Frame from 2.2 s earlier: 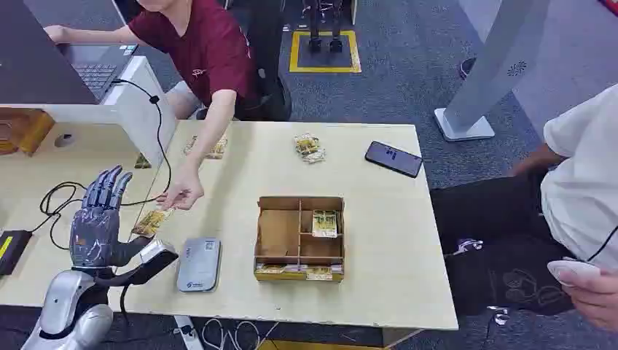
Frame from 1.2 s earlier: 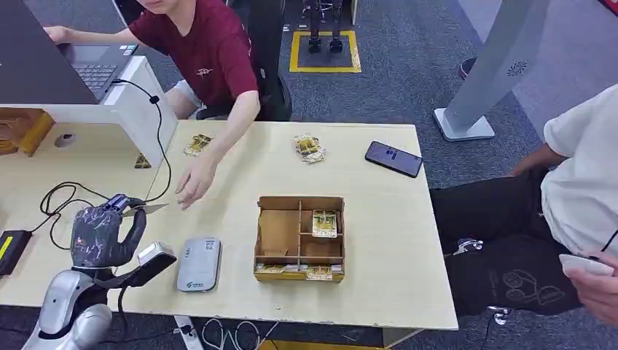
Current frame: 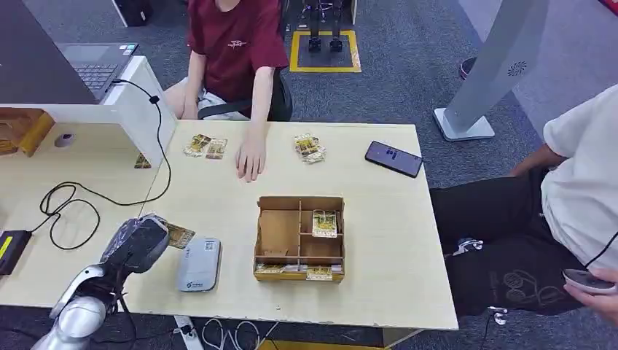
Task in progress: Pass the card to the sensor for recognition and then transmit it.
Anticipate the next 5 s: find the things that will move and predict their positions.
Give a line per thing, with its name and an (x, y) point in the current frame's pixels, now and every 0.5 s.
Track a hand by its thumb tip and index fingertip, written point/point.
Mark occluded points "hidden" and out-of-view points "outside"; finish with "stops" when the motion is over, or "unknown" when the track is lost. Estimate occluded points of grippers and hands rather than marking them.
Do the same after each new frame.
yellow printed card: (173, 234) (176, 255) (194, 265) (201, 253) (205, 244) (201, 248) (191, 248) (180, 247) (187, 254) (197, 247) (181, 205)
round white handheld device: (590, 281) (584, 263) (562, 250) (547, 262) (534, 273) (528, 282) (524, 291) (523, 296) (531, 280) (564, 255) (556, 237)
robot hand: (164, 235)/(165, 224) (167, 256)/(168, 245) (183, 265)/(186, 253) (191, 255)/(194, 243) (197, 247)/(200, 235) (196, 251)/(199, 240) (188, 251)/(189, 239) (178, 249)/(176, 237) (183, 253)/(181, 241) (188, 245)/(183, 233) (173, 205)/(162, 197)
middle human hand: (236, 165)/(239, 177) (231, 167)/(238, 182) (227, 175)/(236, 189) (225, 173)/(230, 187) (220, 171)/(222, 183) (205, 164)/(205, 173) (199, 162)/(199, 170) stops
human hand on the right: (590, 272)/(564, 286) (588, 255)/(559, 266) (563, 243)/(538, 253) (546, 253)/(525, 266) (532, 263)/(514, 279) (526, 276)/(512, 292) (522, 285)/(510, 302) (519, 288)/(508, 306) (531, 274)/(514, 290) (566, 246)/(541, 259) (556, 225)/(537, 242)

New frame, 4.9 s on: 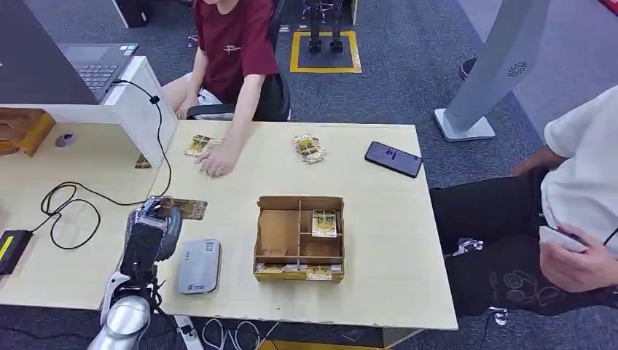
yellow printed card: (183, 208) (172, 191) (168, 181) (164, 171) (159, 161) (180, 165) (201, 170) (205, 170) (197, 166) (189, 157) (182, 148)
round white handheld device: (564, 240) (526, 226) (523, 228) (520, 230) (518, 232) (548, 222) (579, 213) (580, 209) (563, 207) (547, 202) (530, 197)
robot hand: (176, 208)/(164, 200) (163, 193)/(154, 185) (168, 190)/(150, 168) (174, 186)/(145, 150) (179, 183)/(140, 133) (197, 229)/(175, 180) (216, 276)/(211, 227) (233, 306)/(239, 258) (246, 314)/(255, 268) (253, 309)/(263, 262) (260, 304)/(271, 257)
middle human hand: (196, 161)/(202, 171) (210, 161)/(209, 171) (199, 160)/(197, 168) (187, 158)/(185, 165) (176, 156)/(174, 161) (173, 157)/(170, 165) (169, 158)/(166, 168) (175, 165)/(174, 178) (181, 167)/(181, 181) (177, 156)/(176, 166) (174, 144)/(170, 152)
human hand on the right: (559, 226)/(544, 246) (542, 221)/(509, 227) (532, 220)/(505, 229) (522, 219)/(500, 231) (513, 219)/(496, 233) (540, 210)/(531, 226) (567, 202)/(565, 219) (567, 199)/(569, 216) (551, 197)/(554, 214) (535, 195)/(538, 211) (519, 193)/(521, 208)

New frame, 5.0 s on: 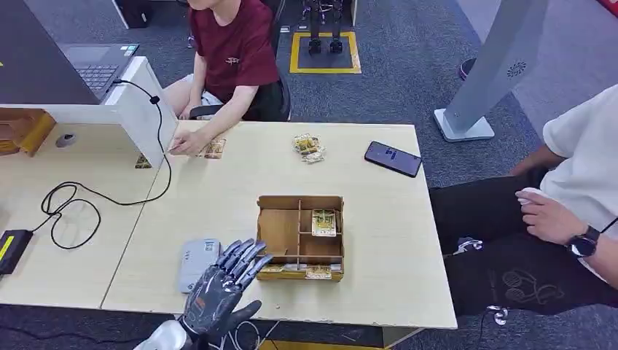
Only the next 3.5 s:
yellow printed card: (182, 148) (181, 151) (167, 134) (165, 127) (165, 124) (167, 139) (170, 157) hidden
yellow printed card: (271, 269) (271, 269) (271, 269) (271, 269) (271, 270) (270, 260) (256, 213) (224, 151)
round white handheld device: (530, 197) (513, 197) (503, 197) (504, 199) (513, 194) (553, 169) (557, 146) (483, 147)
robot hand: (260, 304)/(271, 257) (268, 303)/(284, 255) (276, 292)/(290, 245) (276, 281)/(284, 257) (277, 274)/(282, 265) (276, 261)/(282, 253) (259, 210)/(265, 202) (228, 148)/(234, 139)
middle human hand: (174, 144)/(170, 152) (173, 147)/(168, 157) (164, 135)/(160, 140) (167, 134)/(165, 139) (169, 133)/(168, 139) (170, 140)/(168, 147) (182, 148)/(179, 157) (204, 147)/(200, 157)
human hand on the right: (519, 193)/(521, 208) (499, 194)/(502, 207) (489, 194)/(492, 207) (491, 198)/(493, 209) (500, 193)/(500, 204) (540, 166)/(536, 180) (545, 141)/(538, 155) (472, 140)/(465, 150)

